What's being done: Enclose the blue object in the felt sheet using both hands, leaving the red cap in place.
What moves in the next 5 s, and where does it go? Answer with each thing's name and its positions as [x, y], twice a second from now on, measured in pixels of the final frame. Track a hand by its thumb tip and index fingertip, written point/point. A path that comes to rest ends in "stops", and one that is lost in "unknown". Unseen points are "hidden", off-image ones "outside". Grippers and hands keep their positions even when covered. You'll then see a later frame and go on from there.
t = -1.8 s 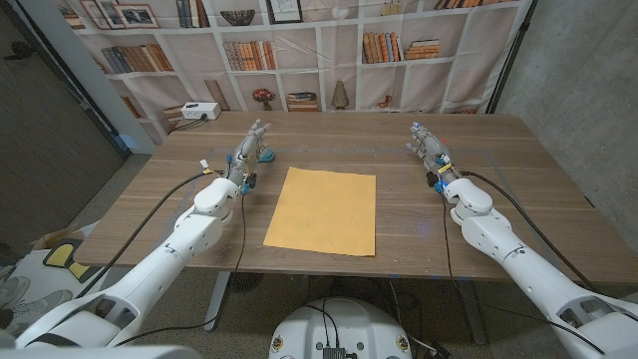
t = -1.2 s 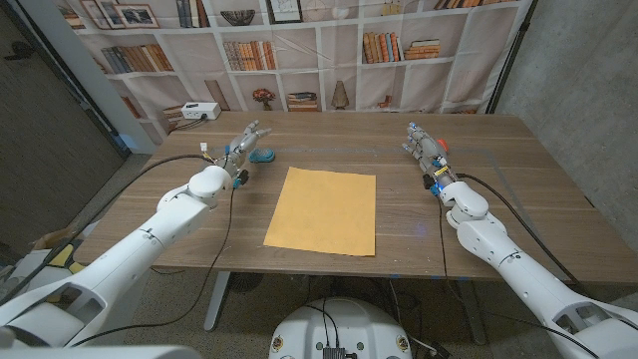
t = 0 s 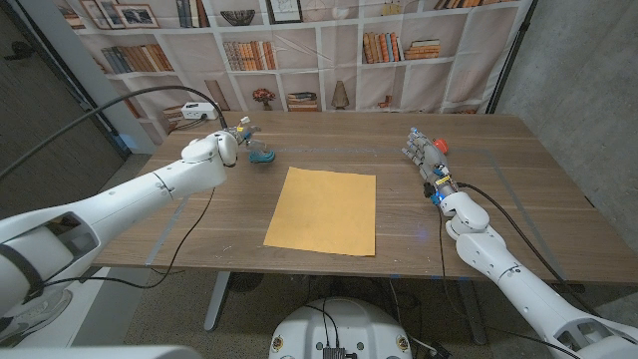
blue toy phone: [261, 156] [261, 156] [261, 156] hidden hidden hidden hidden hidden [288, 140] [296, 151] [307, 164]
left robot hand: [266, 148]/[260, 129] [266, 155]/[263, 132] [264, 160]/[268, 138] [262, 163]/[270, 143] [261, 161]/[271, 141] [263, 160]/[274, 143] [269, 156]/[279, 140] [277, 152]/[285, 136] [286, 150]/[293, 135] [296, 161]/[304, 146] [307, 173]/[315, 157]
right robot hand: [402, 151]/[413, 129] [405, 152]/[415, 131] [407, 154]/[417, 132] [408, 155]/[419, 134] [409, 155]/[420, 134] [410, 156]/[420, 134] [411, 155]/[421, 133] [412, 155]/[422, 133] [415, 156]/[424, 133] [418, 158]/[426, 136] [421, 161]/[427, 139]

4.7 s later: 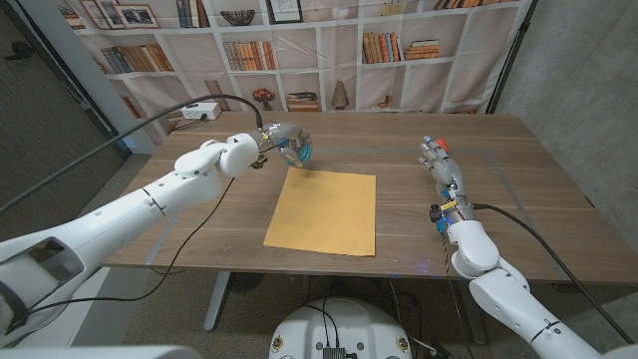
blue toy phone: [299, 156] [312, 169] [324, 182] [325, 195] [323, 197] stops
left robot hand: [300, 166]/[308, 150] [311, 179]/[319, 163] [322, 192]/[330, 177] [322, 204]/[332, 190] [320, 206]/[331, 192] [327, 207]/[334, 194] [328, 205]/[338, 192] [331, 198]/[344, 184] [332, 199]/[345, 187] [327, 207]/[340, 194] [314, 219]/[330, 205]

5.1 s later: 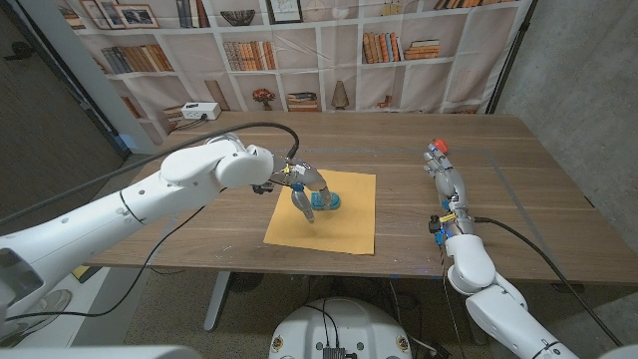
left robot hand: [311, 221]/[327, 207] [299, 230]/[315, 215] [288, 239]/[305, 222] [281, 244]/[302, 226] [278, 246]/[302, 231] [274, 242]/[299, 227] [274, 242]/[298, 221] [270, 239]/[296, 222] [272, 237]/[299, 217] [289, 232]/[304, 205] [279, 246]/[301, 217]

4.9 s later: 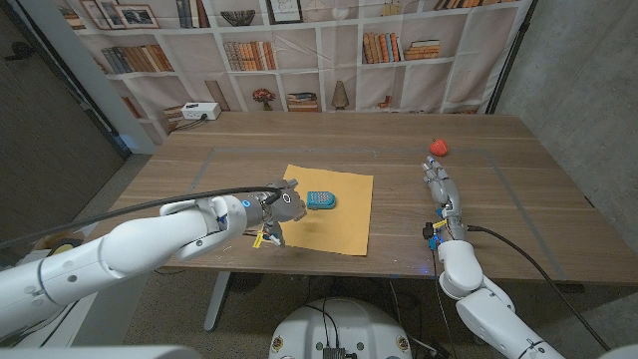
yellow felt sheet: [319, 209] [319, 209] [319, 209] [324, 210] [329, 210] [335, 211] [339, 209] [342, 208] [345, 207] stops
left robot hand: [281, 244]/[302, 216] [272, 250]/[298, 218] [267, 252]/[292, 223] [276, 233]/[296, 214] [285, 214]/[300, 205] [297, 196]/[308, 190] [311, 186]/[320, 181] [328, 187]/[336, 182] [342, 188]/[349, 183] [353, 191]/[359, 185] [357, 193]/[367, 181]
right robot hand: [425, 179]/[430, 158] [427, 183]/[433, 162] [429, 186]/[435, 165] [429, 186]/[435, 163] [429, 185]/[435, 162] [430, 183]/[435, 161] [432, 184]/[438, 162] [436, 188]/[442, 166] [437, 188]/[441, 167] [425, 180]/[424, 162] [416, 175]/[414, 160]

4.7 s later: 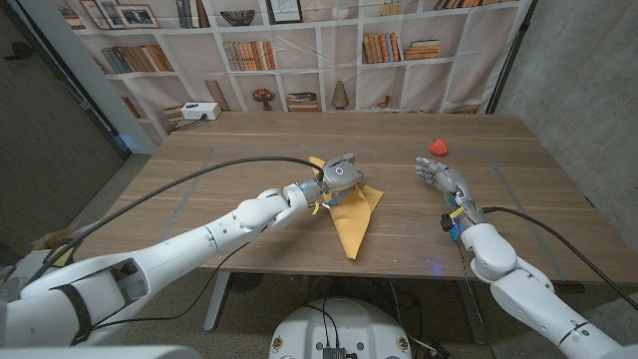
left robot hand: [357, 192]/[363, 185] [357, 194]/[369, 178] [358, 195]/[376, 171] [358, 197]/[381, 164] [359, 198]/[380, 164] [360, 199]/[379, 164] [361, 198]/[378, 162] [363, 194]/[378, 160] [366, 174]/[375, 151] [355, 151]/[346, 143] [344, 156]/[335, 147]
right robot hand: [420, 177]/[418, 160] [414, 175]/[412, 160] [409, 173]/[406, 161] [403, 172]/[399, 164] [392, 173]/[388, 175] [382, 175]/[376, 186] [376, 173]/[371, 183] [370, 172]/[366, 179] [365, 168]/[363, 178] stops

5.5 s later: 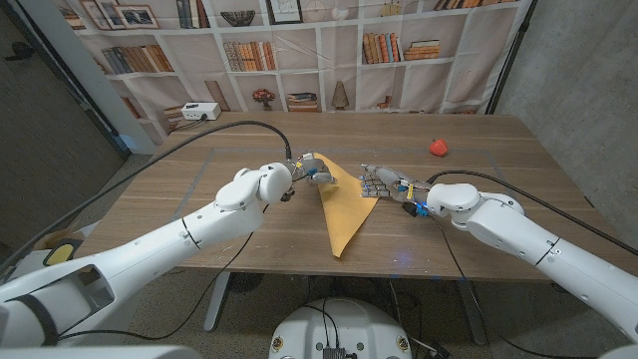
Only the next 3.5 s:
yellow felt sheet: [345, 202] [347, 201] [349, 200] [352, 199] [353, 202] [352, 208] [340, 209] [329, 209]
left robot hand: [334, 181]/[328, 168] [337, 187]/[332, 174] [339, 192]/[334, 179] [340, 193]/[335, 180] [341, 190]/[335, 181] [336, 181]/[333, 176] [319, 172]/[321, 154] [302, 162]/[308, 133]
right robot hand: [362, 166]/[359, 178] [363, 167]/[360, 178] [367, 164]/[360, 174] [386, 148]/[372, 152] [416, 133]/[398, 130] [432, 136]/[415, 130] [429, 138]/[413, 133] [427, 141]/[411, 136]

